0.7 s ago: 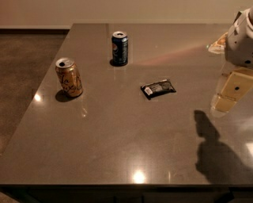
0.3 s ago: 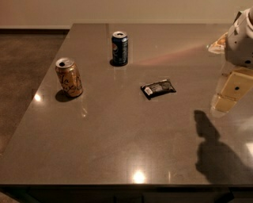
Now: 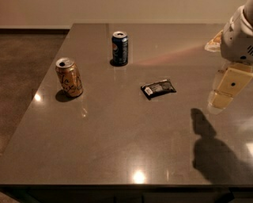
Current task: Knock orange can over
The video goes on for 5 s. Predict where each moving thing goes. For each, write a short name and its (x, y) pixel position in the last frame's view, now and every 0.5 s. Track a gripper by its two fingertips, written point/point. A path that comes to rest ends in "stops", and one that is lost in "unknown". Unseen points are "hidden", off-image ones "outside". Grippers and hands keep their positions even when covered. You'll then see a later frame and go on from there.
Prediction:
orange LaCroix can: (69, 78) (69, 78) (69, 78) (69, 78) (69, 78) (69, 78) (69, 78) (69, 78) (69, 78) (73, 76) (83, 75)
robot gripper: (213, 111)/(206, 48) (178, 89)/(175, 35) (144, 79)/(144, 33) (119, 81)/(125, 38) (100, 84)/(107, 43) (84, 88)/(92, 48) (73, 93)/(82, 54) (66, 94)/(74, 59) (65, 88)/(71, 66) (67, 81)/(72, 68) (77, 80)/(80, 67)

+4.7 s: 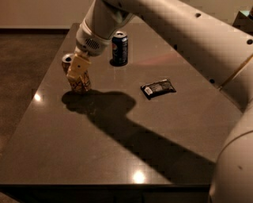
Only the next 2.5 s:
orange LaCroix can: (77, 74) (86, 75) (94, 77) (100, 79) (99, 83) (98, 86)
robot gripper: (71, 79)/(75, 66) (80, 81)/(83, 68) (89, 83)/(90, 69) (95, 86)/(95, 71) (95, 91)/(94, 76) (95, 94)/(94, 80)

